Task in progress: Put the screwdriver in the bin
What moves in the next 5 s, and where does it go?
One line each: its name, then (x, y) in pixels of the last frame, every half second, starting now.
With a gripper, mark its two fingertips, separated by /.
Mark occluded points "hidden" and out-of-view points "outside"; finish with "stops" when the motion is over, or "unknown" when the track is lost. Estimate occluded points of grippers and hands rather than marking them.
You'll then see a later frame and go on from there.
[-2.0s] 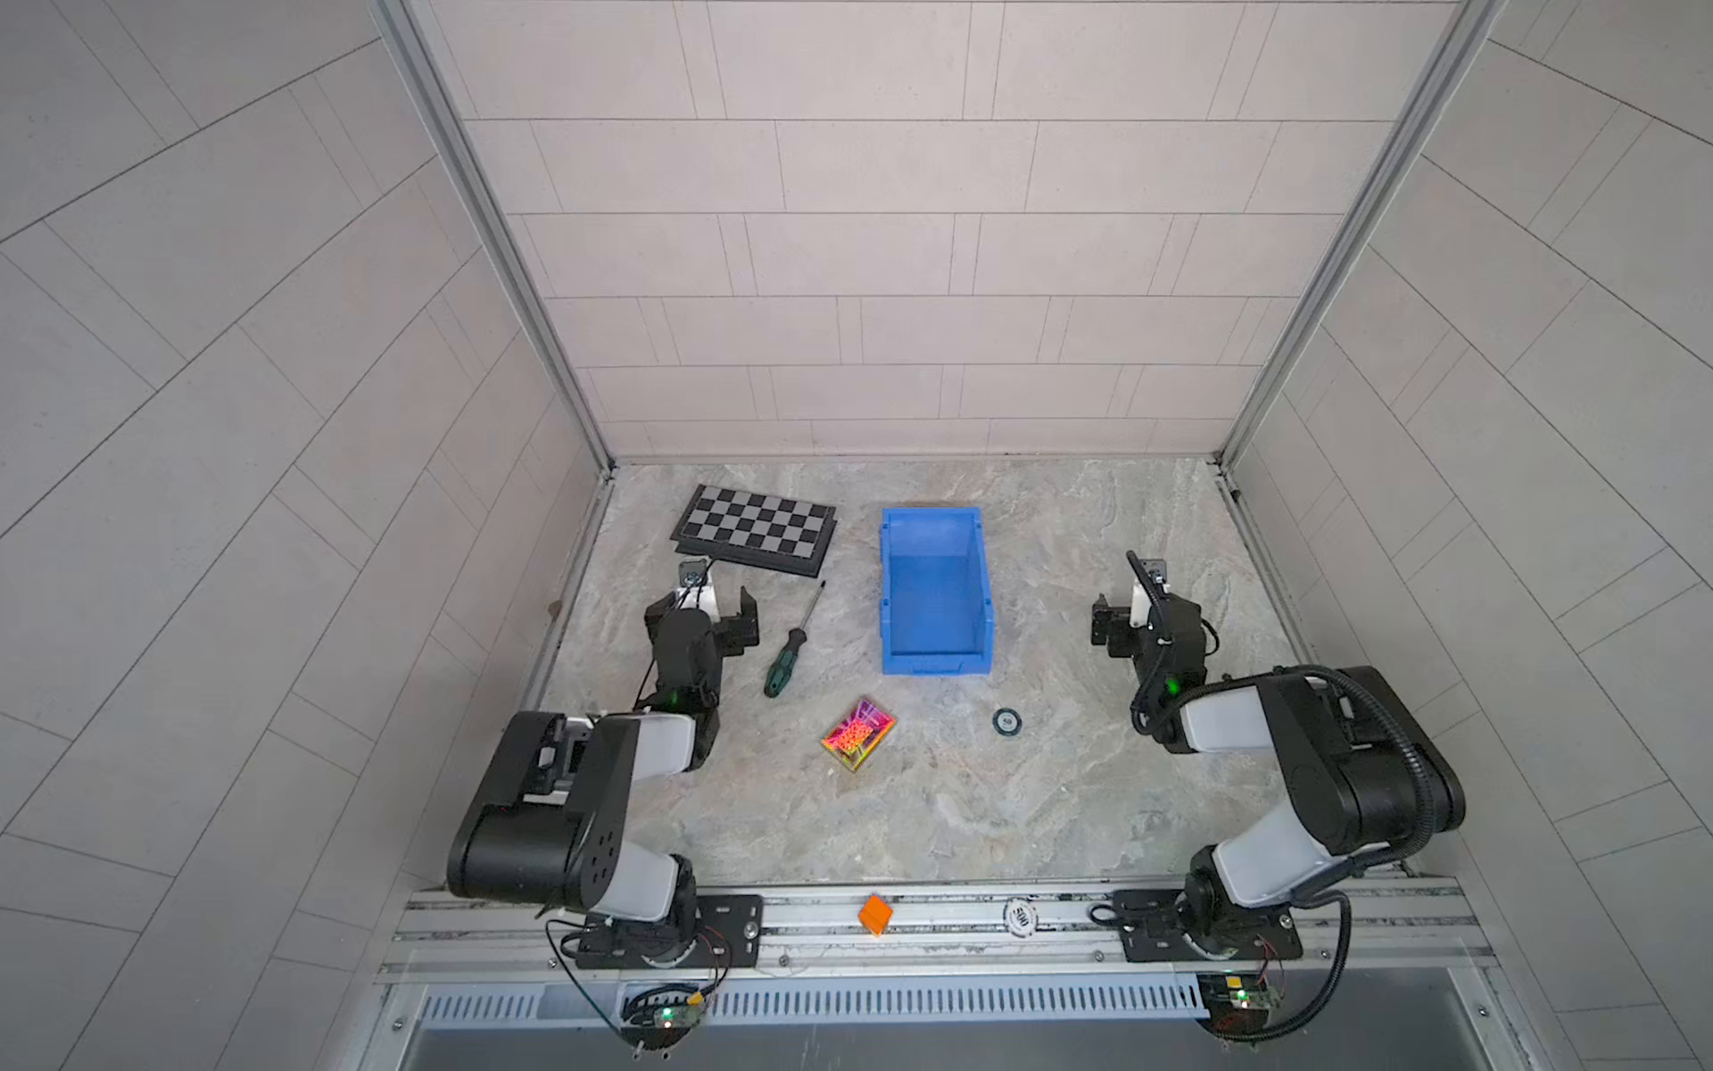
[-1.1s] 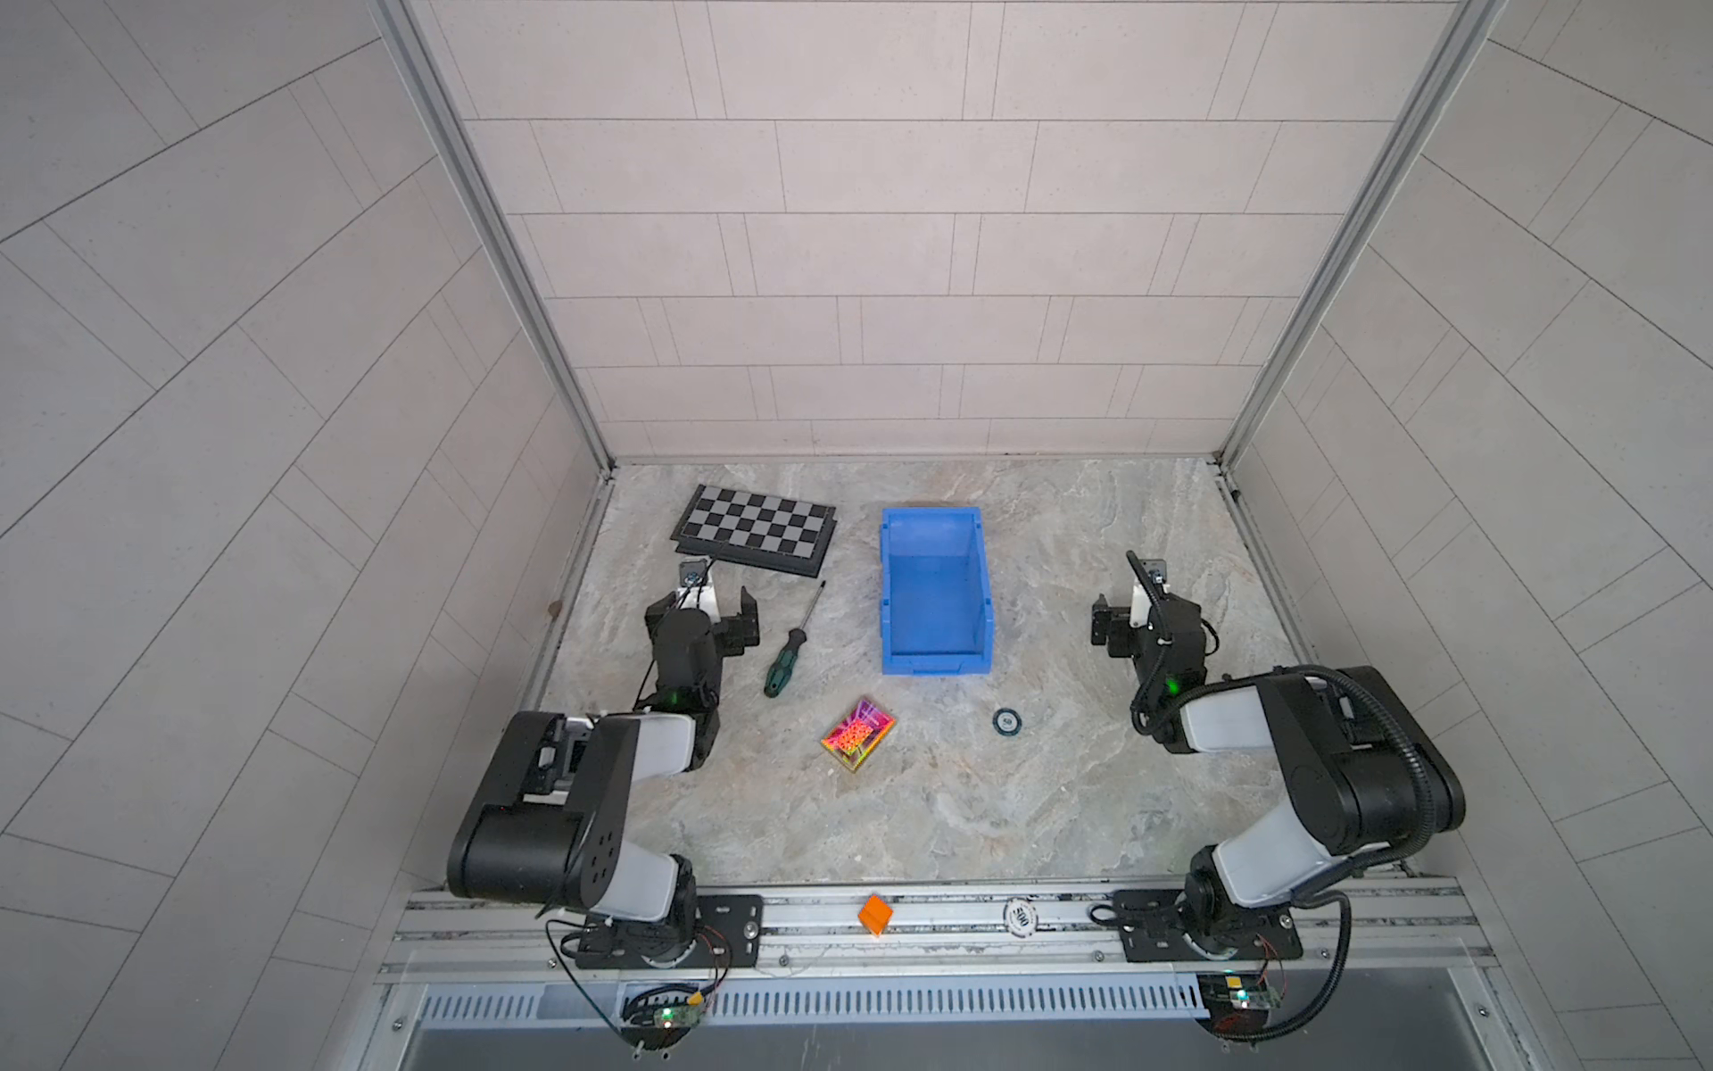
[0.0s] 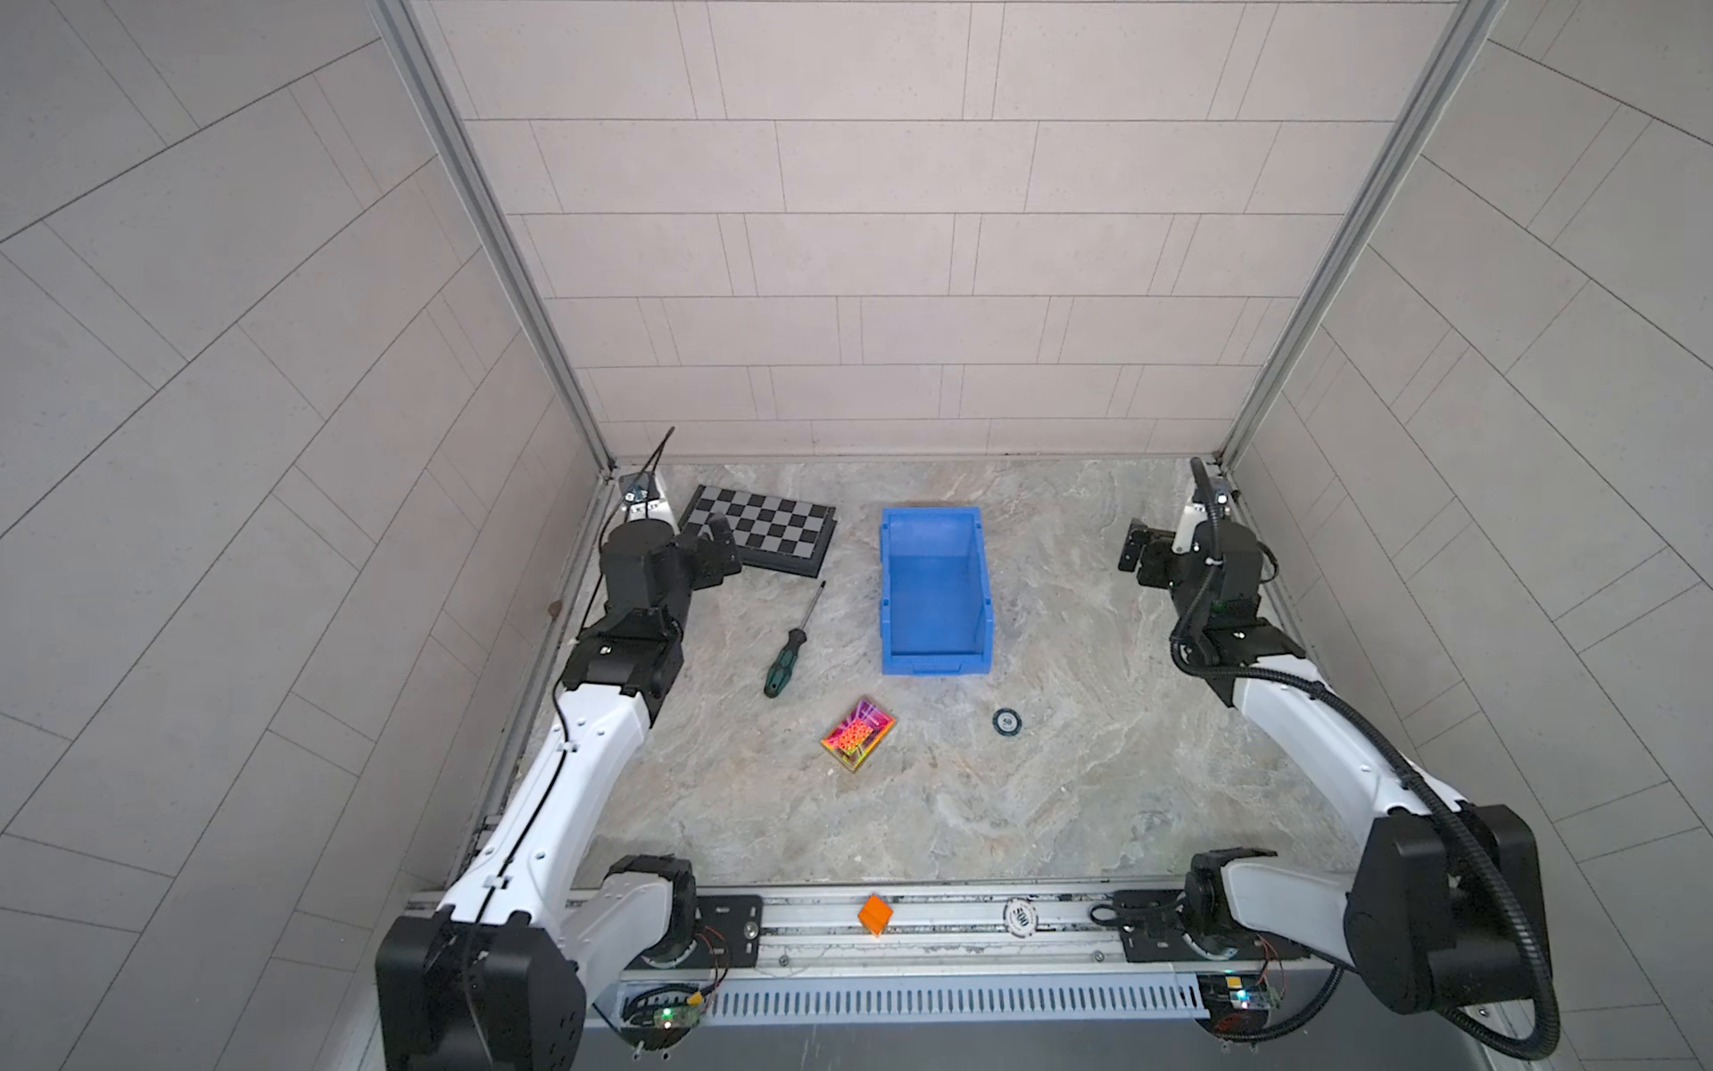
left gripper: (642, 527)/(723, 522) (733, 588)/(796, 591) (764, 614)/(814, 620) (771, 630)/(818, 638) (772, 635)/(816, 643) (774, 637)/(813, 645) stops
right gripper: (1132, 525)/(1207, 525) (1104, 576)/(1176, 576) (1090, 621)/(1159, 621) stops

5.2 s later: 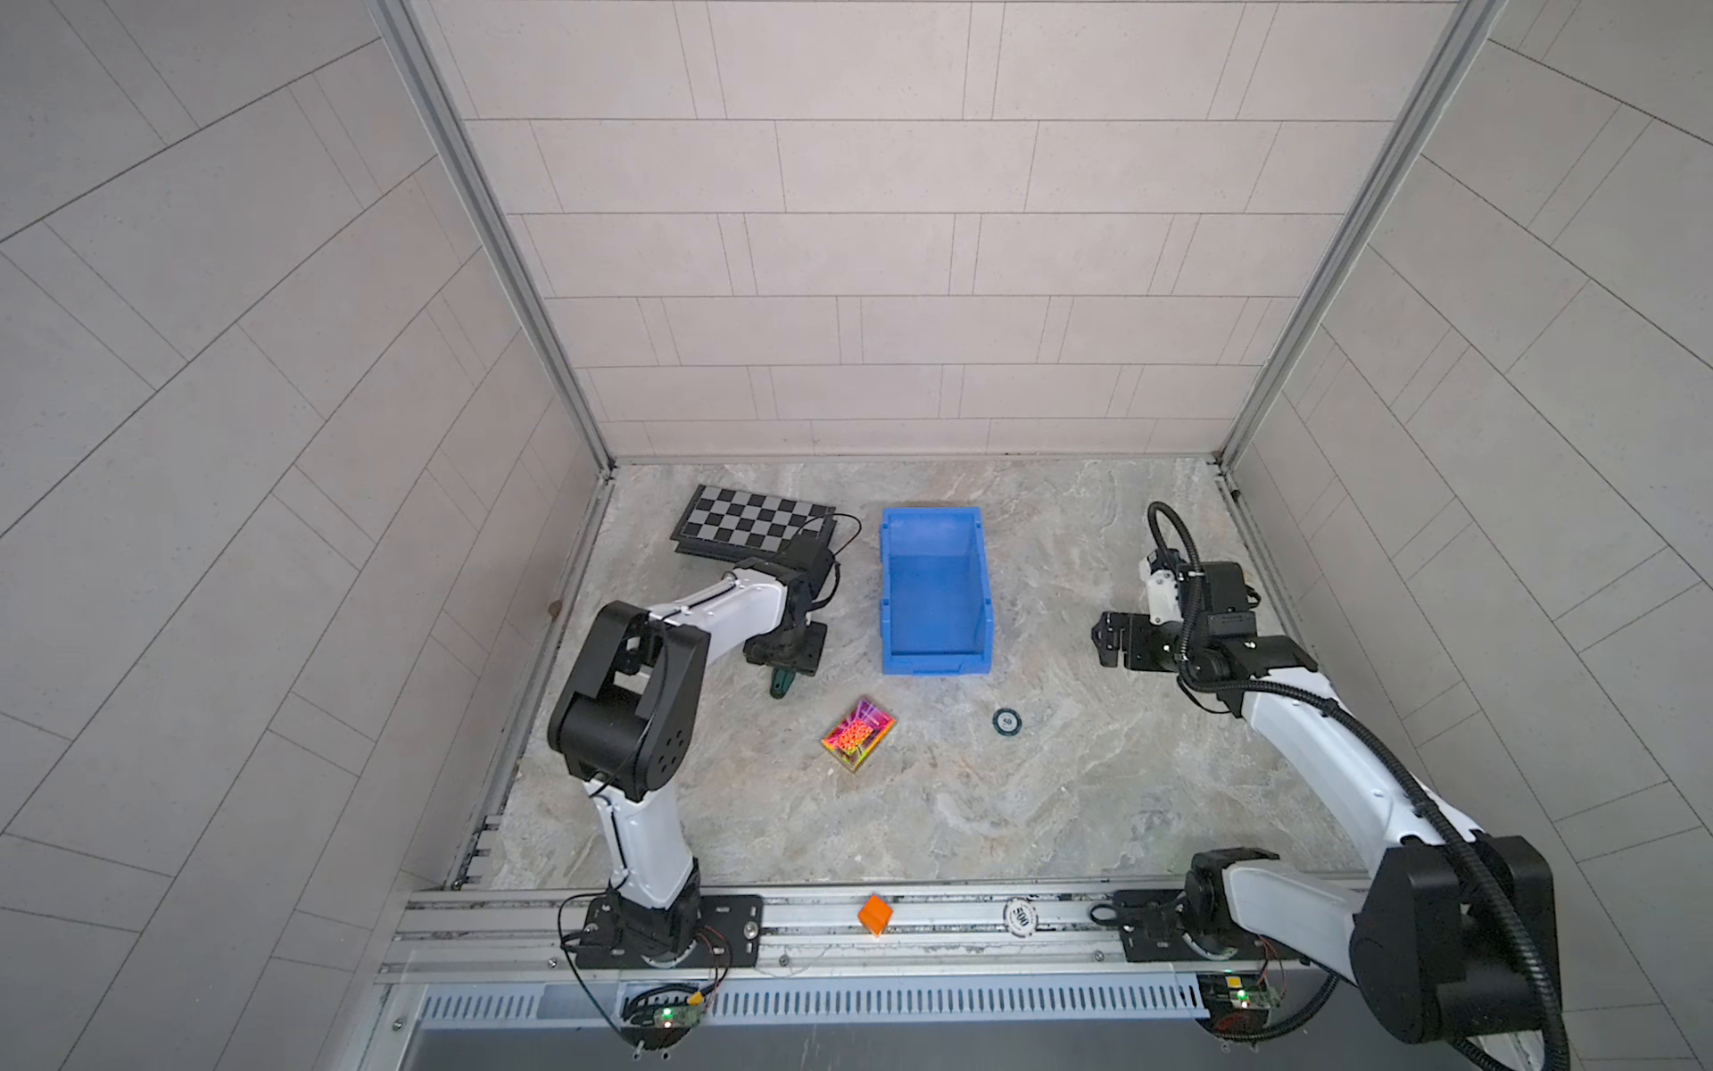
green-handled screwdriver: (795, 640) (795, 640) (795, 640) (795, 639) (797, 630) (825, 594) (879, 586) (929, 587) (934, 594) stops
left gripper: (787, 635)/(814, 643) (790, 633)/(809, 640) (792, 632)/(806, 637) (792, 631)/(806, 636) (794, 622)/(808, 627) (822, 586)/(836, 591) (876, 578)/(890, 585) (926, 579)/(939, 587) (931, 586)/(945, 594) (937, 593)/(950, 601) (935, 596)/(953, 606)

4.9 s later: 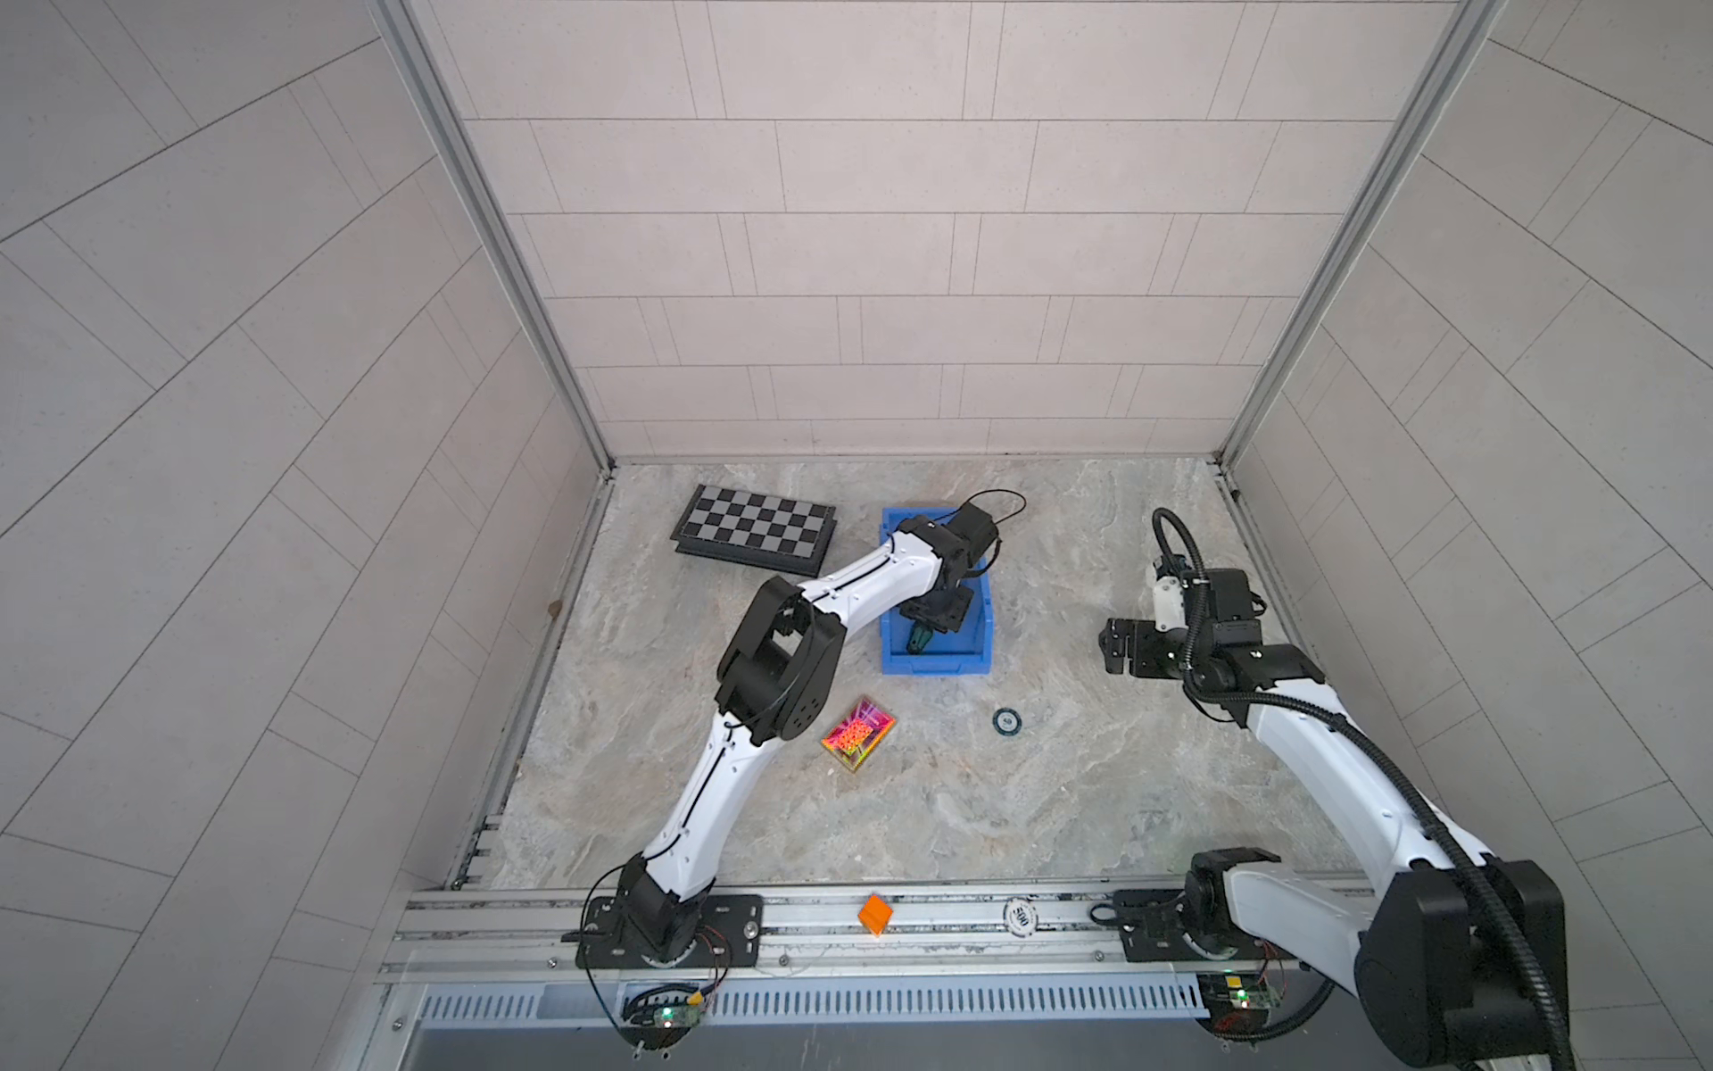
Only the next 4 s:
left gripper: (937, 597)/(950, 605) (931, 592)/(961, 606) (928, 579)/(970, 595) (920, 551)/(967, 565) (857, 496)/(917, 502) (689, 559)/(767, 556) (647, 601)/(731, 596) (656, 599)/(736, 593) (661, 597)/(739, 592)
right gripper: (1108, 629)/(1178, 629) (1105, 629)/(1175, 629) (1105, 629)/(1175, 629) (1104, 622)/(1174, 622) (1089, 583)/(1162, 583) (1053, 565)/(1126, 562) (1075, 602)/(1150, 600) (1089, 602)/(1162, 602) (1097, 605)/(1170, 605)

